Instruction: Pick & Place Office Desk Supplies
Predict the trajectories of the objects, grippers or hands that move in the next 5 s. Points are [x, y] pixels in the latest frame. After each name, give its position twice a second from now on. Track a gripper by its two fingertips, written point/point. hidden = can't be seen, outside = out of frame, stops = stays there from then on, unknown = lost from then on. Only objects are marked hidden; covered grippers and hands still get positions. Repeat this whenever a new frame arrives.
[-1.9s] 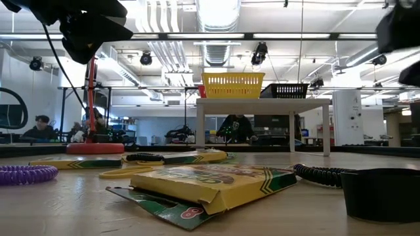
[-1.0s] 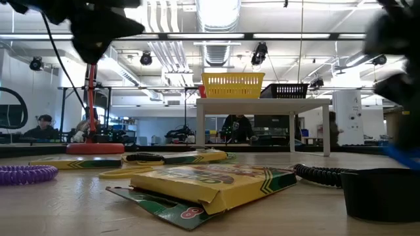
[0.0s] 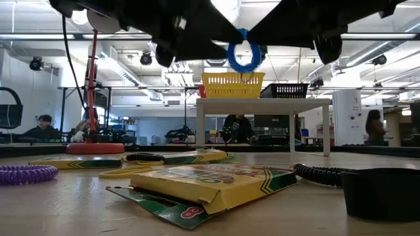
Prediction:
blue spiral hair tie: [244, 52] [217, 54] [195, 55] hidden hidden hidden hidden hidden hidden hidden hidden
black spiral hair tie: [327, 176] [327, 176] [327, 176] [327, 176] [327, 176] [327, 176] [327, 176] [324, 176] [320, 177] [305, 144] [224, 30]
robot's left gripper: [228, 54]/[242, 39] [228, 65]/[229, 64] [194, 55]/[195, 55] [214, 72]/[214, 72] [212, 94]/[213, 93] [206, 85]/[210, 83] [208, 25]/[208, 18] [171, 34]/[165, 24] [142, 60]/[137, 49] [149, 60]/[145, 50] [152, 55]/[149, 45]
robot's right gripper: [249, 39]/[250, 40] [236, 44]/[237, 46] [236, 70]/[241, 71] [261, 77]/[266, 75] [267, 86]/[272, 85] [263, 73]/[267, 72] [261, 40]/[261, 45] [303, 130]/[292, 135] [304, 181]/[299, 179] [297, 142]/[297, 142] [223, 15]/[223, 15]

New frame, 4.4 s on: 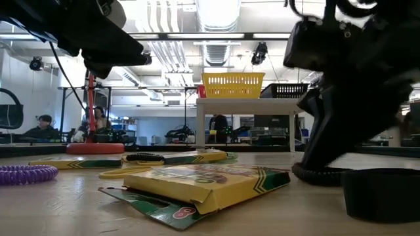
black spiral hair tie: [325, 175] [224, 19] [223, 73] hidden hidden hidden hidden hidden hidden hidden hidden
robot's left gripper: [147, 60]/[142, 50] [152, 57]/[148, 47] [152, 56]/[149, 45] stops
robot's right gripper: [307, 165]/[307, 165] [228, 13]/[228, 14] [227, 68]/[227, 68] [225, 76]/[225, 76] [231, 81]/[231, 82] [230, 84]/[234, 85] [234, 25]/[237, 29] [363, 50]/[356, 60] outside/[407, 162] outside/[416, 193] outside/[419, 193]

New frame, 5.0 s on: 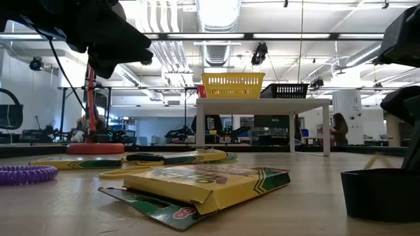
yellow rubber band: [381, 165] [381, 166] [315, 69] [268, 39] [276, 71] [272, 86] hidden hidden hidden hidden hidden
robot's left gripper: [153, 55]/[150, 43] [153, 55]/[150, 43] [164, 34]/[161, 23] [180, 58]/[184, 53] [179, 71]/[184, 68] [180, 76]/[185, 72] [185, 74]/[187, 67] [171, 71]/[170, 65] [148, 54]/[145, 45] [143, 69]/[141, 61] [145, 68]/[144, 60]
robot's right gripper: outside/[419, 193] [412, 184]/[411, 184] [298, 62]/[298, 62] [270, 28]/[270, 28] [276, 63]/[276, 63] [273, 79]/[273, 79] [269, 59]/[273, 61] [253, 42]/[255, 46] [256, 59]/[257, 62] [278, 111]/[274, 122] outside/[363, 148]

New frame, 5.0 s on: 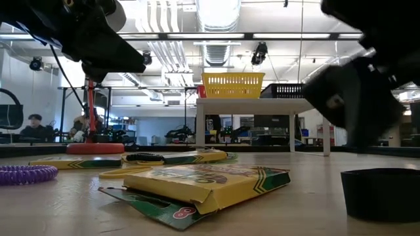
wide black band: [386, 195] [374, 178] [259, 20] [285, 83] hidden hidden hidden hidden hidden hidden hidden
yellow and green crayon box: [201, 189] [201, 189] [201, 189] [201, 189] [201, 189] [201, 189] [201, 189] [201, 189] [213, 181] [236, 176] [261, 171]
yellow rubber band: [132, 172] [132, 172] [132, 172] [132, 172] [132, 172] [132, 172] [132, 172] [132, 172] [134, 172] [142, 172] [152, 171]
robot's left gripper: [145, 68]/[144, 60] [145, 68]/[144, 60] [146, 68]/[146, 60] [146, 68]/[145, 61] [146, 69]/[145, 61] [146, 69]/[145, 61] [123, 82]/[113, 71] [101, 141]/[87, 132] [122, 149]/[121, 148] [143, 184]/[143, 184] [305, 108]/[305, 108]
robot's right gripper: outside/[363, 148] [384, 167]/[378, 168] [257, 24]/[257, 24] [285, 81]/[285, 81] [283, 92]/[285, 92] [272, 69]/[278, 70] [279, 44]/[279, 51] [275, 132]/[274, 133] [261, 149]/[261, 149] [279, 67]/[279, 67] [333, 34]/[333, 34]

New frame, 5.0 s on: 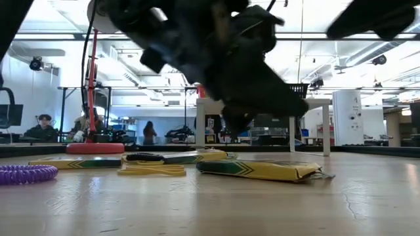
yellow and green crayon box: [261, 171] [261, 171] [261, 171] [252, 152] [242, 133] [249, 164] [251, 173] [249, 169] [239, 149] [237, 131] [227, 118]
robot's left gripper: [305, 108]/[305, 108] [226, 108]/[226, 108] [202, 162]/[202, 162] [211, 173]/[211, 173] [202, 174]/[202, 174] [182, 168]/[182, 168] [190, 138]/[190, 138] [205, 156]/[205, 156] [194, 174]/[194, 174] [205, 168]/[205, 168] [216, 157]/[216, 157]
robot's right gripper: [333, 34]/[333, 34] [386, 118]/[379, 122] [331, 178]/[327, 176] [310, 150]/[309, 151] [285, 101]/[285, 105] [252, 73]/[254, 78] [293, 96]/[293, 103] [359, 161]/[353, 165] [313, 173]/[313, 173] [268, 131]/[268, 131] [238, 100]/[240, 105]

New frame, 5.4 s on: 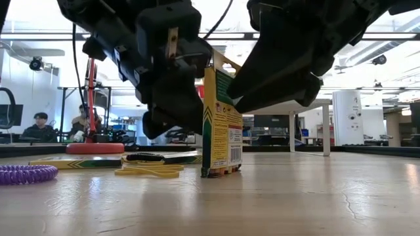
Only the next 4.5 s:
yellow and green crayon box: [222, 118] [215, 122] [231, 165] [231, 165] [231, 165] [232, 165] [230, 165] [223, 166] stops
robot's left gripper: [211, 133]/[211, 133] [197, 95]/[197, 95] [207, 111]/[207, 111] [183, 142]/[183, 142] [181, 153]/[181, 153] [181, 154]/[181, 154] [201, 134]/[201, 134] [195, 163]/[195, 163] stops
robot's right gripper: [232, 94]/[239, 109] [223, 97]/[234, 110] [228, 98]/[235, 108] [310, 149]/[310, 149] [283, 159]/[283, 159] [278, 160]/[278, 160] [279, 165]/[279, 165] [275, 165]/[275, 165] [264, 159]/[264, 159] [267, 144]/[267, 144]

